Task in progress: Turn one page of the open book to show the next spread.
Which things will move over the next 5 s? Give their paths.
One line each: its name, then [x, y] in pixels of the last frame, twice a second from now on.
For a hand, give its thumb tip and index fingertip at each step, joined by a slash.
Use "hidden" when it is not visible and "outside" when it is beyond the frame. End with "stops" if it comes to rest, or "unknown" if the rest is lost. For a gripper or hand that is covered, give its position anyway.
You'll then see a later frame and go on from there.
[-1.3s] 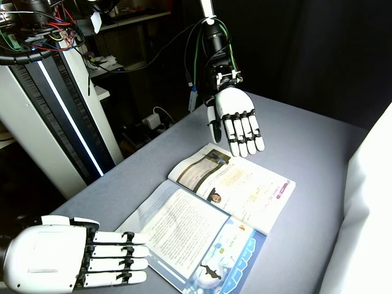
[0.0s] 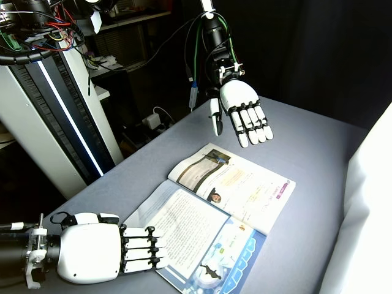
book page with blue illustration: [193, 239] [195, 238] [200, 234] [216, 216] [229, 188] [233, 183] [235, 178] [232, 178] [231, 183] [230, 187] [230, 187]
left robot hand: [118, 219]/[164, 233] [125, 218]/[170, 231] [135, 215]/[178, 226] [156, 198]/[199, 205] [177, 172]/[219, 173] [183, 151]/[227, 147] [181, 133]/[228, 126] [140, 148]/[213, 132] [130, 175]/[188, 177] [118, 190]/[168, 203] [107, 197]/[152, 214]
right robot hand: [219, 135]/[246, 146] [219, 133]/[247, 143] [219, 131]/[248, 141] [219, 129]/[249, 138] [217, 122]/[252, 127] [213, 116]/[250, 118] [209, 108]/[245, 106] [208, 110]/[246, 108] [208, 115]/[248, 114] [208, 119]/[249, 121] [208, 122]/[251, 121]

